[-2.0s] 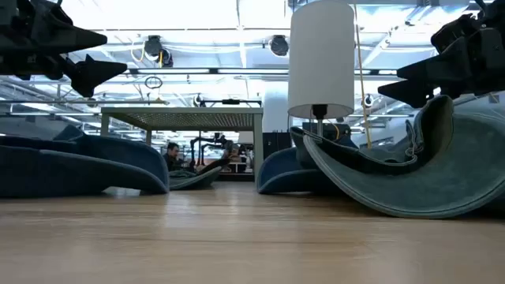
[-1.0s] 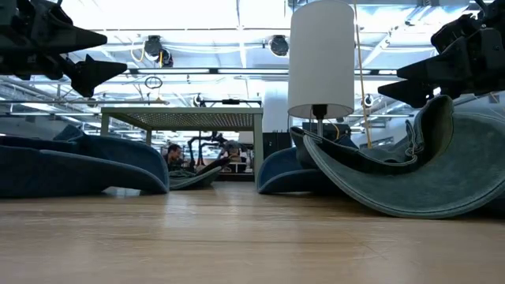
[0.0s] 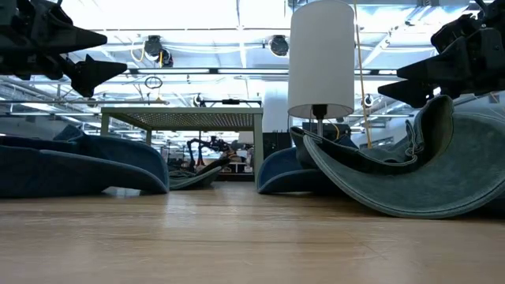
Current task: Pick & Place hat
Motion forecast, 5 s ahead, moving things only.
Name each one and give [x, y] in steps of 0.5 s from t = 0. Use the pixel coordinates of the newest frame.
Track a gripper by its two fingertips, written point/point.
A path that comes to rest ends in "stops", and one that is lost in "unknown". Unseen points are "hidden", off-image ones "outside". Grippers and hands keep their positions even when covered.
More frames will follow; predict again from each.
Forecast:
robot's right gripper: [401, 93]/[383, 106] [398, 80]/[382, 101] [379, 42]/[381, 64] outside/[366, 19] [375, 3]/[392, 33] [397, 8]/[431, 29] [398, 10]/[436, 29] outside/[452, 20] outside/[471, 4] outside outside/[479, 40]

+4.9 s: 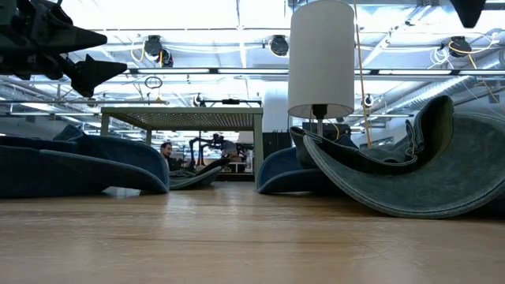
dark green baseball cap: [488, 175] [488, 175] [488, 175] [488, 175] [487, 163] [486, 102] [484, 41] [460, 5] [402, 8] [344, 11] [309, 10]
robot's right gripper: outside/[476, 28] outside/[503, 97] outside/[496, 134] outside outside outside outside outside [384, 9]/[384, 10] outside outside

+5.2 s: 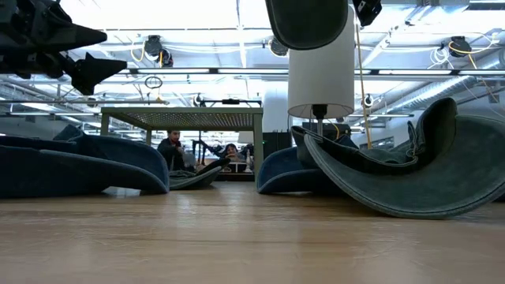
robot's left gripper: [128, 63]/[107, 36] [129, 47]/[111, 18] [130, 25]/outside outside outside outside outside outside outside outside outside

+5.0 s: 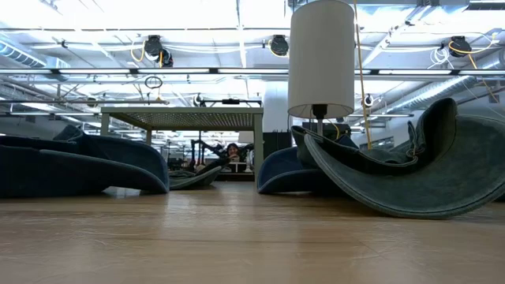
dark green baseball cap: hidden hidden hidden hidden [193, 53] [180, 79] [170, 93] [164, 99] stops
robot's left gripper: outside outside outside outside [173, 23]/[173, 22] [163, 66]/[163, 65] [149, 79]/[157, 71] [128, 91]/[143, 82] [148, 82]/[160, 74] [165, 84]/[178, 78] [166, 98]/[180, 94]

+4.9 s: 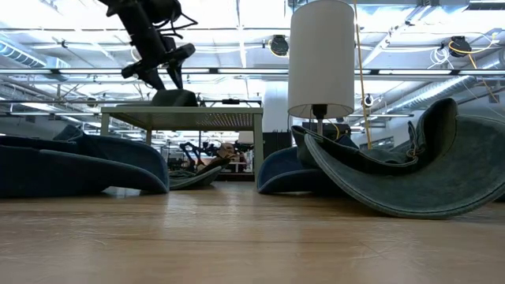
faded green baseball cap: [410, 161] [410, 161] [410, 161] [410, 161] [410, 161] [410, 161] [410, 161] [403, 148] [396, 130] hidden hidden
robot's left gripper: [170, 96]/[184, 92] [178, 83]/[190, 76] [209, 10]/outside outside outside outside outside outside outside outside outside
robot's right gripper: outside outside outside outside outside [453, 99]/outside [454, 124]/[481, 138] [469, 135]/[470, 136] [418, 18]/[418, 18] outside outside

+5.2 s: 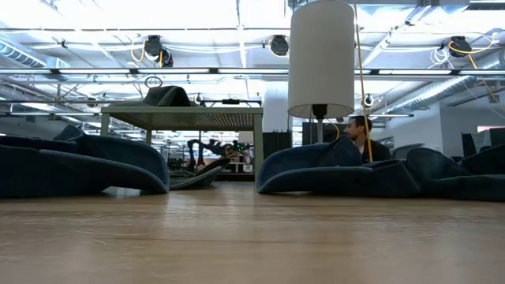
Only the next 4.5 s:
faded green baseball cap: hidden hidden hidden hidden hidden hidden hidden hidden [206, 16] [196, 47]
robot's left gripper: outside outside outside outside outside outside outside outside outside [165, 34]/[165, 33]

